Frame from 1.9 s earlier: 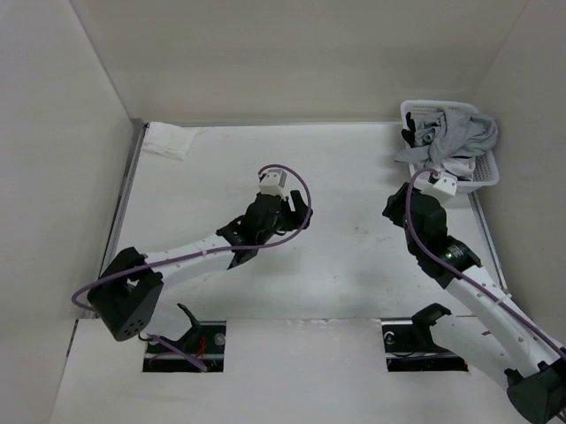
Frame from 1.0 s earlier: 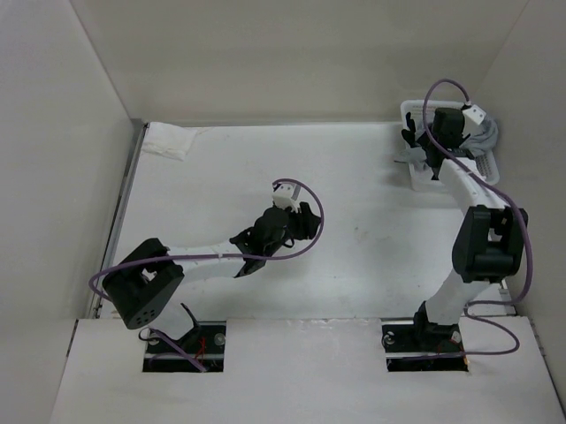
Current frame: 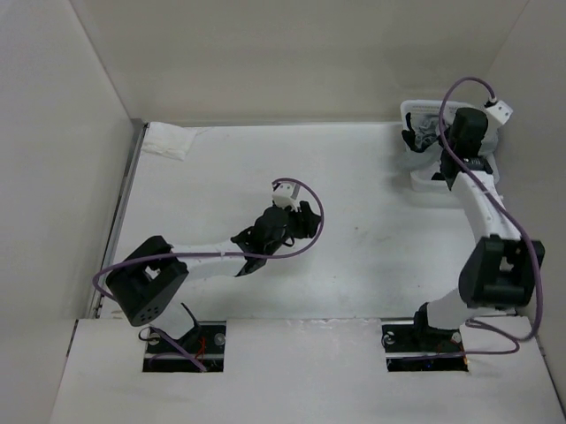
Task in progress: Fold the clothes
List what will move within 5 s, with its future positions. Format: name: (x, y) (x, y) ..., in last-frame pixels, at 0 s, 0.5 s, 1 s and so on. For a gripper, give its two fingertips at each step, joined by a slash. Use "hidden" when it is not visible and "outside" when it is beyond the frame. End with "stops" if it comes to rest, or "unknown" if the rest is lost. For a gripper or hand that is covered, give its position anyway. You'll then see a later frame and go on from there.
grey tank top: (449, 138) (397, 183) (345, 229) (338, 236) (326, 186) (298, 125) (283, 162) (268, 199) (266, 210) (270, 210) (276, 205)
robot's left gripper: (305, 214)/(320, 216) (272, 185)/(287, 183) (247, 205)/(262, 198) (290, 241)/(302, 239) (303, 163)/(306, 162) (249, 104)/(252, 103) (225, 230)/(235, 223) (210, 236)/(225, 227) (224, 235)/(234, 229) (234, 212)/(236, 211) (219, 209)/(230, 201)
robot's right gripper: (453, 132)/(453, 132) (404, 57)/(404, 57) (340, 215)/(340, 215) (348, 252)/(348, 252) (350, 169)/(350, 169) (335, 184)/(335, 184) (322, 253)/(334, 255) (326, 243)/(337, 245) (325, 250)/(328, 250) (349, 232)/(349, 232) (358, 242)/(358, 242)

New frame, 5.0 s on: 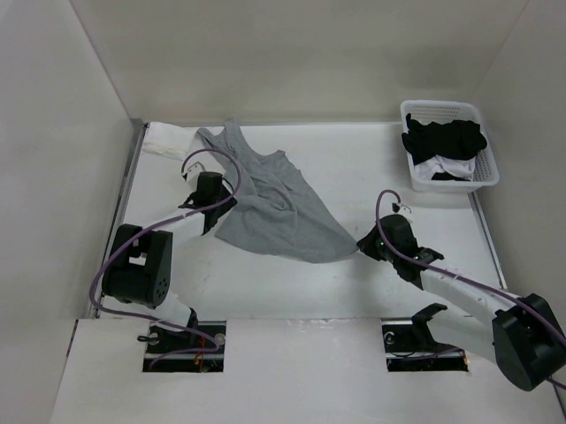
grey tank top: (276, 205) (276, 205) (276, 205) (271, 184) (287, 203) (279, 196) (296, 69) (287, 172) (272, 229) (269, 238) (277, 205)
robot's left gripper: (220, 206)/(231, 199) (211, 235)/(221, 228) (215, 233)/(217, 232) (199, 143)/(202, 142) (150, 98)/(153, 96) (198, 105)/(200, 103) (149, 28)/(151, 26) (195, 174)/(197, 172) (159, 214)/(161, 213) (169, 186)/(172, 185) (181, 65)/(184, 63)
robot's right gripper: (358, 242)/(358, 242) (352, 240)/(352, 240) (352, 238)/(352, 238) (380, 175)/(380, 175) (432, 104)/(432, 104) (342, 84)/(342, 84) outside (358, 204)/(358, 204) (370, 265)/(370, 265) (368, 226)/(368, 226) (383, 46)/(383, 46)

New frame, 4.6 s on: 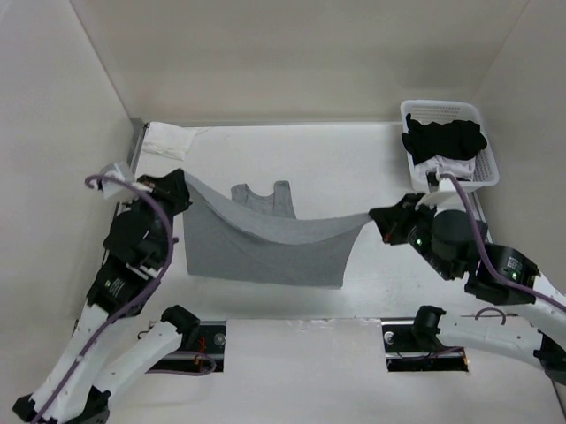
grey tank top: (270, 238) (280, 194) (290, 150) (270, 211) (285, 129) (281, 112) (269, 210) (264, 241) (264, 223) (266, 204) (267, 204)
robot's left gripper: (178, 170)/(181, 168) (172, 57)/(175, 55) (38, 51)/(39, 49) (164, 56)/(167, 54) (186, 48)/(188, 46) (165, 81)/(167, 79) (181, 220)/(184, 219) (176, 232)/(178, 230) (173, 187)/(175, 185) (193, 150)/(196, 146) (201, 188)/(210, 180)
robot's right gripper: (370, 207)/(370, 207) (386, 36)/(386, 36) (564, 35)/(564, 35) (380, 37)/(380, 37) (365, 30)/(365, 30) (385, 74)/(385, 74) (351, 250)/(351, 250) (348, 275)/(348, 275) (344, 180)/(344, 180) (339, 153)/(339, 153) (342, 187)/(342, 187)

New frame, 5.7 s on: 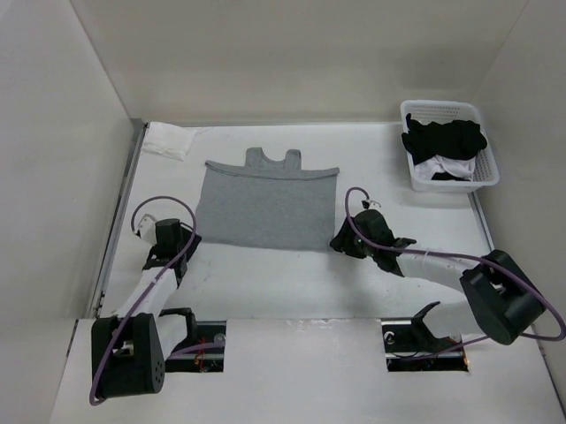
grey tank top: (268, 204) (268, 204) (268, 204) (263, 219) (257, 250) (276, 235) (285, 221) (284, 222) (284, 224) stops
robot's left gripper: (185, 249)/(194, 236) (190, 240)/(193, 234) (191, 238)/(192, 235) (176, 190)/(177, 188) (144, 183)/(146, 181) (205, 194)/(206, 192) (210, 168)/(211, 166) (203, 205)/(204, 203) (193, 238)/(198, 231) (267, 224)/(276, 220) (272, 225)/(280, 221)
robot's right gripper: (331, 243)/(341, 246) (329, 245)/(337, 247) (331, 246)/(331, 246) (344, 221)/(344, 221) (373, 210)/(373, 210) (354, 188)/(354, 188) (357, 169)/(357, 169) (361, 217)/(361, 217) (354, 247)/(361, 252) (348, 234)/(357, 239) (343, 232)/(345, 233)

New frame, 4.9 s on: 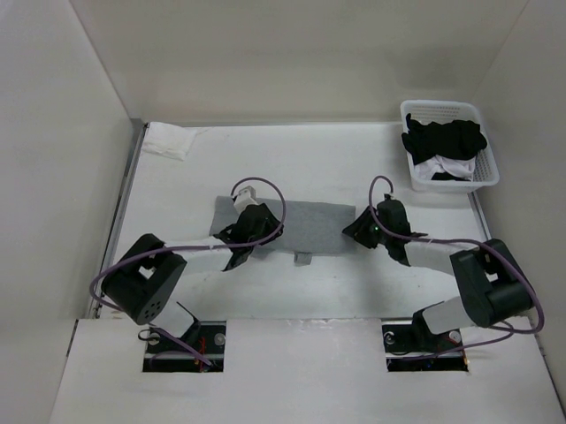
grey tank top: (284, 228) (287, 229) (286, 230) (263, 232) (267, 230) (268, 228) (267, 227) (277, 226) (278, 205) (236, 177) (169, 155)
robot's left gripper: (274, 227)/(281, 224) (271, 218)/(279, 215) (243, 196)/(250, 192) (211, 202)/(218, 196) (228, 231)/(244, 221) (225, 232)/(245, 222) (214, 226)/(235, 215) (246, 215)/(254, 212) (264, 209)/(267, 207) (194, 131)/(196, 128) (152, 178)/(162, 160)
robot's right gripper: (344, 231)/(349, 235) (352, 232)/(352, 232) (317, 210)/(317, 210) (239, 221)/(248, 221) (296, 220)/(296, 220) (309, 241)/(318, 242) (304, 241)/(313, 242) (304, 239)/(312, 240) (311, 229)/(320, 231) (317, 220)/(327, 222) (310, 233)/(320, 234)

